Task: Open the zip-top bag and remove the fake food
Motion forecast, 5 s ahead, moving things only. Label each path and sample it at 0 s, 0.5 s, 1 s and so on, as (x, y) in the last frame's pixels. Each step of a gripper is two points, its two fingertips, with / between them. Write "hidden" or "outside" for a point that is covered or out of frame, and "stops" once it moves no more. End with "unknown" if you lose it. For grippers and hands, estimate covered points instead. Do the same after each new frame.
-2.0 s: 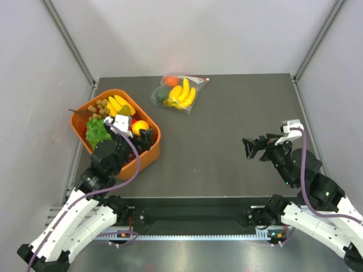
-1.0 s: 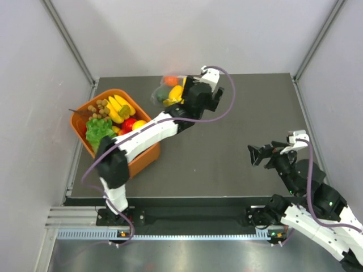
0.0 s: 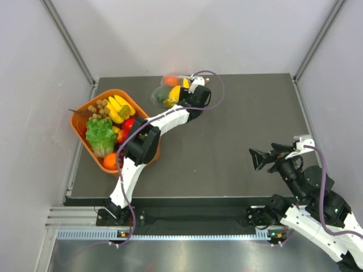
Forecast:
clear zip-top bag with orange zipper: (178, 94) (179, 92) (186, 101) (204, 130) (206, 142) (204, 150) (212, 154) (217, 150) (208, 176) (209, 185) (207, 185)
yellow banana bunch: (182, 96) (183, 95) (190, 105) (209, 136) (208, 148) (206, 157) (212, 162) (222, 161) (216, 184) (222, 190) (221, 190)
small orange pumpkin: (171, 81) (172, 81) (179, 90) (197, 117) (202, 132) (203, 137) (203, 138) (202, 134) (188, 168) (185, 180) (184, 182)
yellow mango: (175, 92) (176, 93) (180, 99) hidden (201, 148) (200, 157) (205, 165) (218, 159) (206, 183) (213, 191) (211, 191)
green avocado: (162, 95) (162, 95) (169, 104) (183, 131) (181, 145) (181, 153) hidden (213, 162) (197, 190) (203, 199) (203, 199)
robot's left gripper: (181, 102)/(194, 103) (186, 108)/(187, 108) (194, 120)/(194, 120) (209, 151)/(209, 151) (204, 158)/(204, 158) (201, 171)/(201, 171) (204, 181)/(211, 189) (199, 151)/(210, 167) (187, 134)/(201, 155) (192, 139)/(199, 158) (201, 151)/(199, 166)
robot's right gripper: (251, 148)/(272, 143) (251, 148)/(272, 143) (249, 147)/(270, 143) (235, 150)/(255, 147) (227, 157)/(243, 160) (220, 153)/(234, 157) (225, 147)/(225, 147) (217, 142)/(217, 142) (208, 164)/(209, 164) (212, 175)/(212, 175) (210, 175)/(210, 175)

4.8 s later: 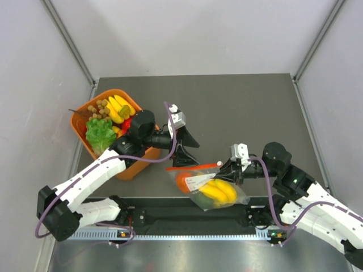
clear zip-top bag with orange zipper: (208, 185) (206, 184) (198, 179) (194, 173) (194, 171) (193, 173) (193, 174) (193, 175) (194, 175) (195, 175) (200, 173)
yellow banana bunch: (221, 190) (220, 189) (213, 184) (208, 178) (208, 175) (208, 176) (209, 177) (209, 178) (209, 178) (211, 178) (215, 177)
small orange pumpkin: (185, 182) (183, 182) (178, 181) (175, 178) (177, 177) (180, 180) (181, 181) (181, 182) (182, 182) (184, 182) (188, 178)
yellow mango: (212, 191) (210, 190) (204, 185) (200, 179) (201, 176) (201, 177) (202, 178) (202, 178) (203, 178) (204, 178) (208, 177)
green avocado: (203, 199) (202, 198) (196, 196) (191, 189) (190, 185) (190, 186) (192, 186) (193, 186) (194, 186) (195, 185) (199, 183)
robot's left gripper: (200, 147)/(200, 163) (204, 159)/(201, 174) (201, 167)/(201, 167) (199, 162)/(199, 162) (197, 155)/(199, 166) (205, 136)/(208, 152) (209, 144)/(210, 159) (210, 148)/(210, 162) (211, 157)/(210, 157) stops
robot's right gripper: (210, 176)/(210, 176) (210, 174)/(210, 174) (211, 176)/(213, 157) (208, 163)/(216, 143) (202, 153)/(202, 153) (202, 158)/(202, 158) (201, 161)/(201, 161) (200, 162)/(200, 162) (201, 163)/(201, 163) (207, 161)/(207, 161) (213, 155)/(213, 155)

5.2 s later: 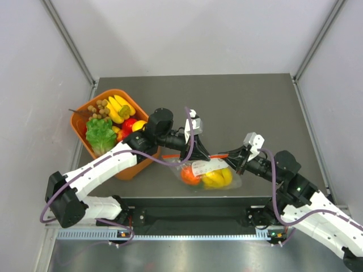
clear zip-top bag with orange zipper: (204, 172) (211, 165) (218, 157) (223, 153) (229, 146) (229, 146) (229, 146) (232, 147) (232, 148) (229, 149) (223, 153)
yellow banana bunch: (218, 177) (225, 167) (231, 157) (233, 154) (234, 150) (232, 149) (232, 148) (233, 147) (232, 148) (229, 147) (225, 147)
small orange pumpkin: (191, 175) (200, 173) (211, 169) (215, 166) (220, 160) (220, 160) (221, 161) (224, 163) (226, 163) (227, 163) (229, 164)
yellow mango: (211, 176) (218, 169) (221, 158) (223, 155) (225, 150) (225, 150) (224, 150) (225, 151) (224, 150) (222, 150) (219, 151)
green avocado: (202, 182) (209, 179) (216, 173) (218, 171) stops
robot's left gripper: (210, 158)/(210, 159) (207, 155)/(207, 155) (206, 155)/(206, 155) (205, 155)/(205, 156) (205, 155)/(205, 155) (206, 153)/(206, 153) (210, 155)/(210, 155) (212, 159)/(212, 160) (212, 160)/(212, 161) (210, 150)/(216, 169) (212, 140)/(223, 156)
robot's right gripper: (219, 153)/(219, 153) (229, 142)/(229, 142) (240, 133)/(240, 133) (244, 126)/(244, 126) (251, 118)/(251, 118) (241, 123)/(253, 122) (237, 136)/(246, 136) (237, 135)/(246, 136) (242, 136)/(242, 136) (237, 143)/(237, 143) (227, 149)/(227, 149)

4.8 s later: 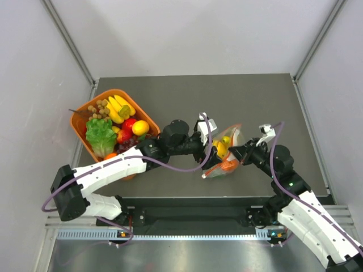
clear zip-top bag with orange zipper: (223, 152) (222, 154) (225, 151) (232, 142) (226, 160) (225, 164) (227, 166) (228, 168) (229, 170) stops
yellow banana bunch: (225, 146) (225, 147) (229, 145) (230, 136) (226, 151) (220, 157) (222, 160) (224, 162) (226, 161) (223, 160) (216, 157)
small orange pumpkin: (229, 164) (228, 165) (230, 165) (237, 154) (239, 164) (237, 167) (238, 168) (239, 170) (238, 173) (231, 177) (222, 175)
yellow mango: (219, 150) (219, 153) (218, 154) (222, 148) (225, 163) (221, 170) (222, 172) (222, 174) (222, 175) (231, 174) (240, 172)
green avocado: (219, 171) (220, 171) (221, 173) (229, 166) (241, 177) (239, 180) (241, 181) (242, 183) (242, 186) stops
robot's left gripper: (213, 143)/(222, 161) (211, 141)/(216, 146) (205, 137)/(205, 137) (210, 132)/(210, 132) (195, 152)/(195, 152) (194, 154)/(203, 161) (211, 163)/(219, 172) (212, 162)/(218, 169) (214, 167)/(214, 167) (209, 163)/(209, 163) (199, 163)/(199, 163)
robot's right gripper: (229, 148)/(229, 148) (227, 151)/(227, 151) (244, 144)/(244, 144) (257, 129)/(257, 129) (238, 145)/(238, 145) (232, 151)/(232, 151) (232, 152)/(232, 152) (232, 154)/(232, 154) (233, 154)/(233, 154) stops

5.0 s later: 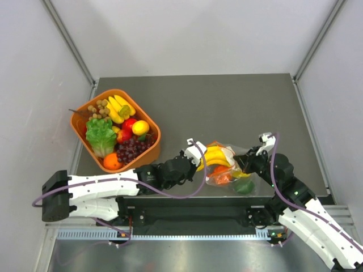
yellow banana bunch: (216, 157) (212, 155) (207, 149) (196, 138) (156, 108) (122, 90) (106, 94) (110, 105) (116, 108) stops
robot's left gripper: (198, 163)/(199, 163) (191, 161)/(192, 161) (185, 156)/(185, 156) (174, 148)/(174, 149) (138, 120)/(138, 120) (110, 105)/(110, 105) (92, 114)/(92, 114) (93, 123)/(93, 123) (103, 122)/(106, 121) (98, 124)/(103, 123) (88, 124)/(112, 121)

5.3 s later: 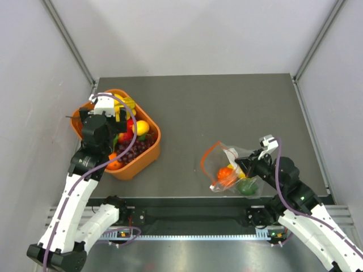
clear zip-top bag with orange zipper: (232, 169) (233, 169) (235, 170) (237, 170) (241, 172) (244, 172) (246, 171) (246, 171) (248, 170) (251, 169) (252, 168)
small orange pumpkin: (226, 176) (227, 176) (229, 176) (230, 177) (234, 179) (238, 179) (242, 179) (243, 179) (245, 178) (250, 175) (253, 173)
yellow mango: (239, 172) (240, 171) (241, 171) (241, 171) (242, 171) (243, 170) (245, 170) (245, 169) (247, 168) (251, 164) (254, 162)
green avocado: (247, 187) (248, 187) (249, 187) (250, 187) (254, 185) (259, 182) (262, 179) (263, 179) (264, 177) (266, 175) hidden
robot's left gripper: (95, 116)/(119, 116) (143, 117)/(165, 126) (199, 139)/(216, 154) (215, 158)/(228, 172) (220, 168)/(232, 182) (228, 173)/(240, 187) (233, 180)/(237, 184) (233, 179)/(237, 185) (233, 174)/(245, 187) (242, 175)/(246, 180) (238, 173)/(243, 180)
robot's right gripper: (236, 159)/(236, 159) (238, 156)/(238, 156) (239, 157)/(239, 157) (239, 157)/(239, 157) (239, 157)/(239, 157) (239, 157)/(239, 157) (241, 157)/(241, 157) (241, 157)/(241, 157) (242, 156)/(242, 156) (248, 155)/(248, 155) (243, 156)/(243, 156)

